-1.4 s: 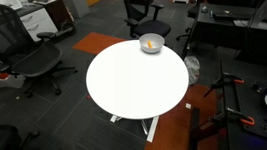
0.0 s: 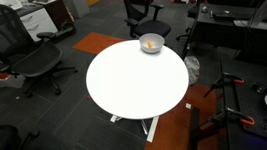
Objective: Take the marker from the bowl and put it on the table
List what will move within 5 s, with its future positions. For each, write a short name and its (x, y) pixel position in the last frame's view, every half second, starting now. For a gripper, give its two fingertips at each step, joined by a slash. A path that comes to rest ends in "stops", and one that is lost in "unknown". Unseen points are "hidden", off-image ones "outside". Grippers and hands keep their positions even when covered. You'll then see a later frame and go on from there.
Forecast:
orange marker: (150, 45) (150, 45) (150, 45) (150, 45) (150, 45) (150, 45) (150, 45) (150, 45) (150, 45) (152, 42) (153, 37)
gripper: (178, 0)/(175, 2) (165, 9)/(155, 10) (162, 18)/(150, 19) (162, 27)/(150, 28) (160, 33)/(149, 34) (161, 38)/(150, 41) (159, 40)/(148, 43) (157, 41)/(146, 44) (154, 43)/(148, 45) (152, 43)/(150, 44) (151, 33)/(149, 34)

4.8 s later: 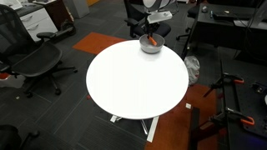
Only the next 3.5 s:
orange marker: (152, 40) (155, 31) (159, 39) (157, 50) (157, 57) (156, 64) stops
gripper: (151, 38)/(149, 38) (152, 28)/(150, 29) (155, 36)/(154, 38) (154, 48)/(153, 49) (153, 55)/(153, 57) (154, 54)/(152, 59) (154, 50)/(152, 59) (154, 48)/(152, 58)

